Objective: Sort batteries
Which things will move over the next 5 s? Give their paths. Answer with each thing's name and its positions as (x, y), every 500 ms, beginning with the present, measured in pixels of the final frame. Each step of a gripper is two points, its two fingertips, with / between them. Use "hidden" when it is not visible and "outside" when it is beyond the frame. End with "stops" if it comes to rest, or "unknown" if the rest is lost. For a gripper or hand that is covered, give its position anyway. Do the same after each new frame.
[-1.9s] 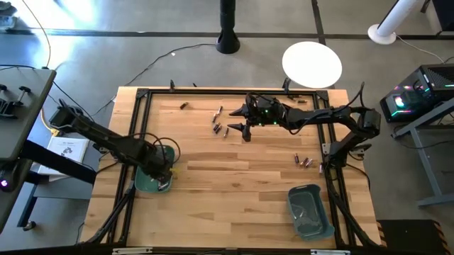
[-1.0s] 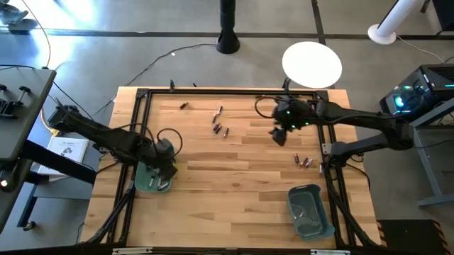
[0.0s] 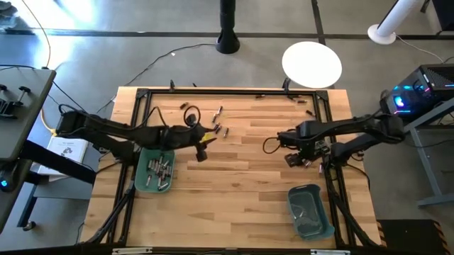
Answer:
black and copper battery: hidden hidden hidden hidden (263, 155) (253, 155) (244, 154) (240, 154) (237, 154) (234, 154) (233, 154)
pink battery: (304, 162) hidden hidden hidden hidden (288, 132) (290, 132) (273, 132) (251, 131) (229, 130) hidden
pink battery: (309, 163) hidden hidden hidden hidden (291, 135) (292, 135) (274, 134) (250, 131) (227, 129) hidden
robot's left gripper: (214, 131)/(217, 138) (214, 125)/(216, 132) (214, 125)/(216, 132) (215, 125)/(217, 132) (215, 125)/(217, 133) (215, 126)/(217, 133) (214, 127)/(216, 135) (214, 128)/(216, 135) (213, 126)/(215, 132) (217, 128)/(219, 136) (223, 126)/(225, 134)
robot's right gripper: (303, 166)/(312, 162) (301, 172)/(309, 168) (286, 164)/(293, 158) (291, 150)/(295, 141) (289, 138)/(291, 129) (282, 133)/(285, 126) (289, 138)/(296, 132) (286, 139)/(286, 138) (246, 127)/(247, 126) (225, 132)/(225, 131) (221, 133)/(221, 132)

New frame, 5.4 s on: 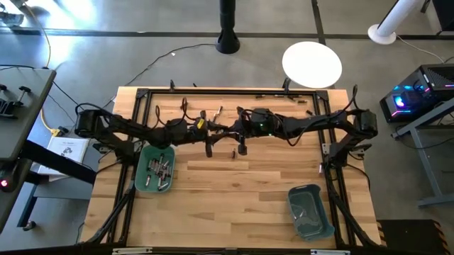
pink battery: hidden hidden hidden hidden (219, 132) hidden hidden hidden hidden hidden (152, 176)
robot's left gripper: (228, 129)/(229, 134) (228, 129)/(228, 133) (223, 127)/(225, 135) (224, 130)/(224, 132) (210, 135)/(211, 137) (163, 160)/(164, 161) (155, 170)/(157, 172) (155, 169)/(158, 171) (164, 161)/(167, 163) (186, 134)/(189, 137) (206, 134)/(208, 137)
robot's right gripper: (222, 133)/(222, 132) (221, 133)/(221, 132) (220, 131)/(220, 130) (221, 132)/(221, 131) (227, 132)/(228, 123) (226, 134)/(227, 125) (229, 152)/(228, 142) (234, 150)/(235, 140) (234, 147)/(235, 137) stops

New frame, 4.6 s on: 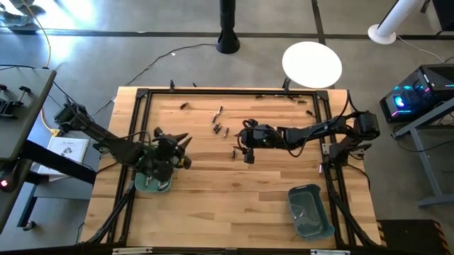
robot's left gripper: (189, 133)/(192, 136) (208, 133)/(210, 136) (211, 133)/(214, 136) (211, 133)/(214, 136) (213, 132)/(216, 135) (214, 133)/(217, 136) (214, 135)/(217, 139) stops
robot's right gripper: (233, 147)/(234, 137) (232, 145)/(233, 135) (254, 122)/(259, 113) (273, 140)/(277, 133) (310, 159)/(316, 153) (319, 167)/(320, 167) (321, 172)/(321, 172) (324, 171)/(324, 171) (310, 167)/(310, 167) (311, 160)/(312, 159) (313, 164)/(318, 155)

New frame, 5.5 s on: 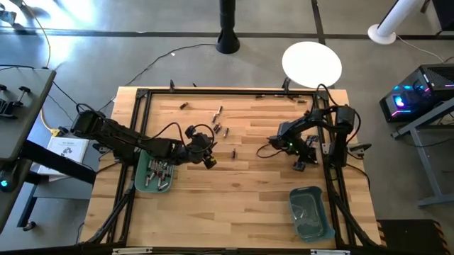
robot's left gripper: (215, 138)/(217, 142) (211, 136)/(215, 141) (217, 130)/(220, 140) (220, 127)/(223, 137) (221, 131)/(222, 135) (220, 137)/(221, 138) (204, 143)/(204, 145) (161, 167)/(162, 168) (153, 172)/(155, 173) (153, 170)/(158, 173) (180, 136)/(185, 141)
robot's right gripper: (313, 162)/(314, 161) (263, 138)/(263, 137) (236, 124)/(236, 123) (221, 130)/(221, 129) (221, 133)/(221, 132) (222, 134)/(221, 129) (221, 116)/(221, 108) (223, 118)/(223, 110) (223, 120)/(223, 112) (228, 129)/(228, 121) (237, 157)/(232, 149)

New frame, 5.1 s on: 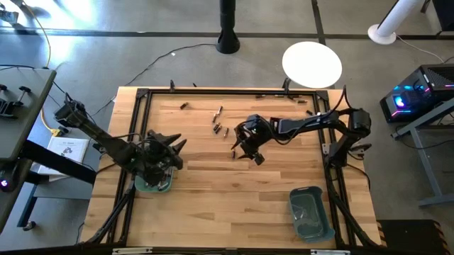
black and copper battery: (233, 154) (233, 154) (233, 153) (228, 144) (220, 132) (218, 136) (215, 139) (214, 146) hidden hidden hidden
robot's left gripper: (181, 135)/(186, 139) (191, 136)/(196, 141) (191, 136)/(196, 141) (192, 138)/(197, 143) (211, 139)/(217, 148) (224, 137)/(227, 147) (226, 139)/(226, 142) (220, 146)/(220, 147) (170, 164)/(172, 166) (157, 177)/(158, 177) (157, 175)/(161, 176)
robot's right gripper: (237, 158)/(232, 150) (235, 162)/(229, 155) (236, 158)/(234, 154) (223, 146)/(223, 145) (219, 137)/(219, 136) (218, 140)/(217, 138) (218, 142)/(217, 141) (222, 133)/(217, 123) (225, 133)/(219, 124) (219, 137)/(217, 129) (228, 131)/(232, 124)

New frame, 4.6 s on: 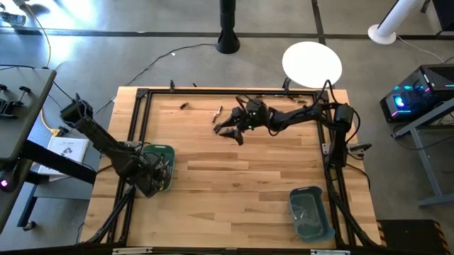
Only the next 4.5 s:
black and copper battery: (226, 132) (226, 132) (226, 132) (226, 132) hidden hidden hidden (214, 148) stops
robot's left gripper: (157, 176)/(159, 177) (156, 175)/(161, 177) (164, 170)/(170, 174) (179, 145)/(184, 151) (185, 133)/(192, 140) (199, 142)/(204, 149) (205, 146)/(210, 155) (213, 142)/(215, 153) (214, 145)/(215, 150) (215, 148)/(215, 149)
robot's right gripper: (219, 134)/(219, 126) (229, 132)/(232, 123) (226, 136)/(225, 125) (230, 140)/(227, 129) (230, 144)/(229, 137) (220, 151)/(220, 150) (217, 144)/(216, 142) (214, 148)/(214, 146) stops

